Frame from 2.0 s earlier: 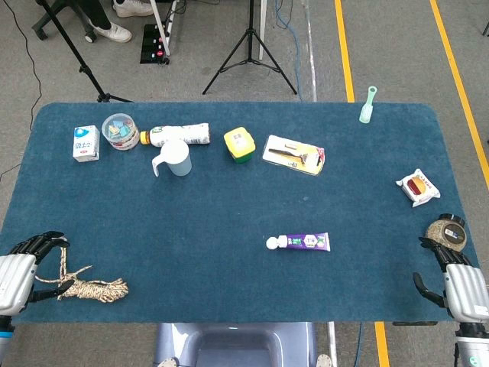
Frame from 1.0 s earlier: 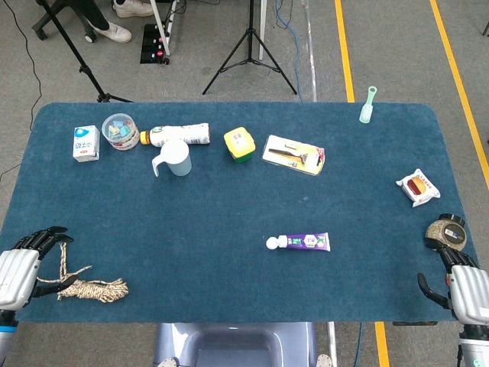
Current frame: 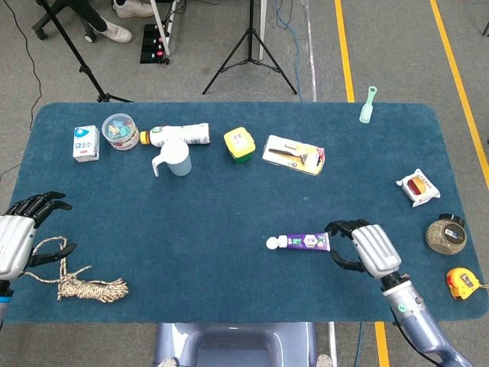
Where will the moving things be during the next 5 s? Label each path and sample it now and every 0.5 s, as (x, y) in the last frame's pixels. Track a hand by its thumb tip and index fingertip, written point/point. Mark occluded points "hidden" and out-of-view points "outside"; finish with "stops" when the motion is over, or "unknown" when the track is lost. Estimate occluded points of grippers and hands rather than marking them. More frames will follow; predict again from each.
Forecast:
purple toothpaste tube: (300, 242) (300, 242) (300, 242) (300, 242) (300, 241) (299, 240) (300, 242) (298, 245) (297, 247) (294, 250) (291, 249)
left robot hand: (76, 245)/(72, 208) (79, 242)/(76, 205) (77, 240)/(73, 205) (74, 242)/(69, 206) (66, 242)/(61, 207) (63, 241)/(58, 206) (63, 241)/(57, 206) (58, 240)/(50, 206) (56, 241)/(48, 207) (55, 241)/(46, 207) (61, 242)/(53, 209)
right robot hand: (332, 251)/(325, 231) (307, 250)/(299, 226) (298, 247)/(292, 219) (296, 250)/(291, 222) (292, 248)/(290, 229) (293, 248)/(290, 230) (293, 249)/(290, 229) (290, 251)/(290, 234) (288, 251)/(289, 233) (284, 251)/(286, 234) (281, 248)/(281, 233)

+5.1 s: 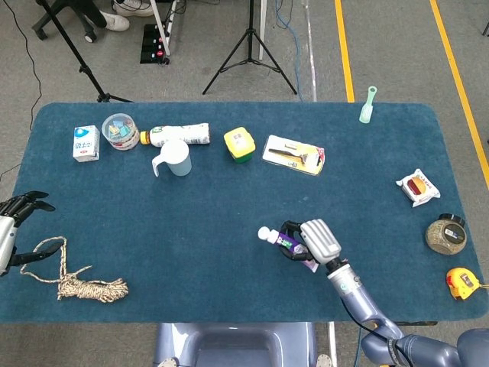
purple toothpaste tube: (290, 248) (283, 255) (271, 251) (266, 251) (262, 254) (261, 255) (263, 255) (264, 258) (267, 261) (268, 261) (270, 257)
left robot hand: (63, 242)/(55, 209) (105, 250)/(108, 217) (165, 249)/(180, 199) (202, 249)/(219, 196) (221, 248)/(237, 196) (228, 247)/(244, 195) (230, 246)/(247, 196) (233, 240)/(254, 185) (243, 235)/(259, 182) (245, 234)/(259, 185) (242, 227)/(250, 182)
right robot hand: (280, 248)/(280, 232) (274, 255)/(275, 239) (263, 251)/(264, 235) (257, 251)/(258, 235) (254, 253)/(254, 237) (253, 255)/(254, 238) (254, 255)/(256, 237) (255, 257)/(256, 240) (255, 259)/(256, 242) (256, 259)/(257, 241) (260, 254)/(261, 237)

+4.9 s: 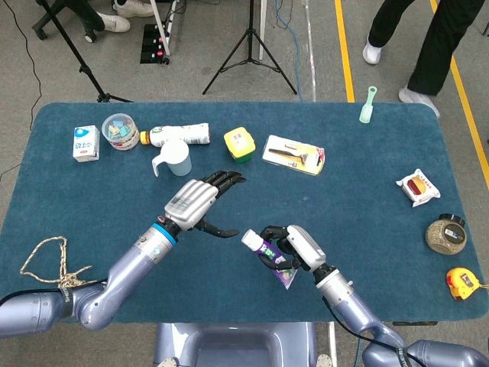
purple toothpaste tube: (271, 258) (267, 253) (270, 249) (273, 246) (274, 244) (276, 243) (278, 243) (281, 242) (285, 242) stops
left robot hand: (239, 232)/(246, 180) (254, 207)/(267, 190) (270, 213)/(282, 193) (274, 210)/(284, 191) (278, 212)/(288, 192) (284, 212)/(290, 192) (288, 215)/(293, 194) (292, 219)/(296, 195) (294, 222)/(296, 196) stops
right robot hand: (261, 255)/(262, 238) (257, 250)/(258, 233) (259, 245)/(261, 228) (262, 241)/(265, 224) (260, 238)/(265, 221) (260, 237)/(265, 219) (261, 237)/(265, 219) (263, 238)/(266, 219) (265, 238)/(268, 220) stops

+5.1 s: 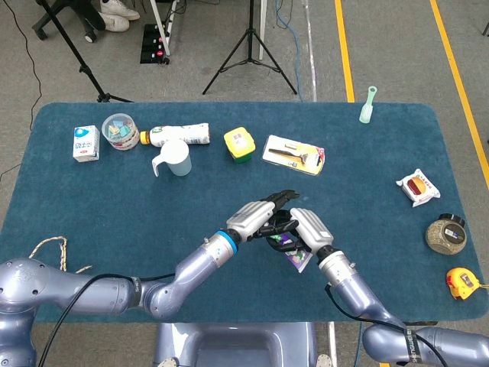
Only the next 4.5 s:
purple toothpaste tube: (287, 244) (288, 244) (288, 242) (295, 239) (301, 232) (305, 219) (308, 212) stops
left robot hand: (298, 222)/(300, 196) (300, 221)/(301, 195) (291, 213)/(294, 184) (254, 196)/(259, 162) (189, 193)/(192, 152) (143, 197)/(143, 155) (108, 210)/(100, 174) (76, 228)/(57, 201) (64, 252)/(44, 227) (60, 273)/(42, 247)
right robot hand: (267, 238)/(270, 220) (268, 238)/(271, 220) (270, 234)/(274, 218) (281, 232)/(285, 217) (293, 227)/(298, 209) (298, 222)/(300, 196) (331, 219)/(335, 200) (383, 216)/(387, 215) (406, 235)/(410, 235) (414, 251)/(419, 250)

